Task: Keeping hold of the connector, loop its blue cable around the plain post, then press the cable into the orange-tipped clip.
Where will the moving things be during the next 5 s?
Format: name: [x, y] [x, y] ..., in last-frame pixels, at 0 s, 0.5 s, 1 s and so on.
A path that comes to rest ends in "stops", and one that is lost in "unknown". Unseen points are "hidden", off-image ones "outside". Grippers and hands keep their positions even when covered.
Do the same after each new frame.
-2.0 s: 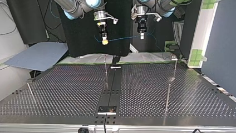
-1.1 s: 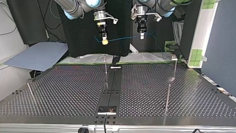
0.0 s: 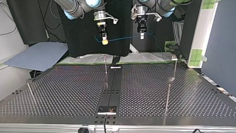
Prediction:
blue cable with connector: [136, 36] [136, 36] [136, 36] [135, 36] [134, 36] [134, 37] [135, 46] [134, 52] [135, 63] [138, 70] [146, 76]
robot's left gripper: [142, 38] [142, 38] [142, 38] [142, 38] [145, 38] [146, 39] [152, 45] [158, 51] [163, 62] [176, 71] [195, 81]
robot's right gripper: [105, 42] [105, 42] [106, 42] [106, 42] [102, 34] [102, 33] [104, 41] [102, 54] [98, 66] [101, 71] [103, 76]

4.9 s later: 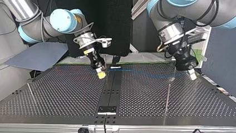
blue cable with connector: [145, 74] [148, 81] [152, 86] [156, 92] [157, 94] [156, 93] [156, 92] [155, 88] [153, 88] [151, 87] [149, 86]
robot's left gripper: [194, 79] [192, 87] [197, 97] [204, 108] [193, 108] [187, 101] [182, 97] [180, 93] [174, 91] stops
robot's right gripper: [103, 74] [104, 81] [108, 83] [110, 86] [115, 87] [114, 86] [121, 76] [122, 68] [120, 60] [117, 53] [114, 49]

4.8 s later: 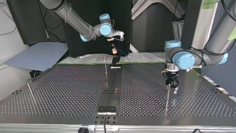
blue cable with connector: [149, 87] [148, 86] [146, 85] [145, 84] [143, 83] [141, 83] [140, 83] stops
robot's left gripper: [173, 91] [172, 91] [172, 91] [172, 91] [172, 91] [174, 90] [175, 90] [173, 90] [173, 90] [175, 88] [174, 85]
robot's right gripper: [115, 50] [111, 47] [105, 41] [100, 43] [96, 45] [94, 43] [93, 37] [94, 39] stops

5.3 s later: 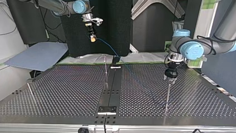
robot's left gripper: [170, 81] [170, 78] [175, 76] [196, 85] [186, 90] [171, 89] [172, 80] [170, 73] [175, 73] [180, 72] [180, 73]

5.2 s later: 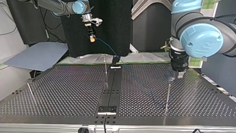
robot's left gripper: [179, 73] [166, 79] [146, 88] [134, 93] [144, 93] [145, 93] [148, 93] [149, 93] [145, 86] [141, 83] [135, 76]

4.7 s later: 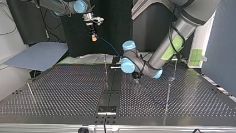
blue cable with connector: [144, 82] [145, 82] [146, 81] [146, 80] [146, 79] [146, 78] stops
robot's left gripper: [139, 80] [134, 74] [131, 65] [127, 59] [122, 58] [118, 52] [115, 52] [113, 52] [112, 52] [112, 50] [114, 51]
robot's right gripper: [95, 39] [96, 38] [96, 38] [96, 38] [95, 39] [95, 39] [95, 39] [94, 39] [93, 40] [92, 40] [90, 42]

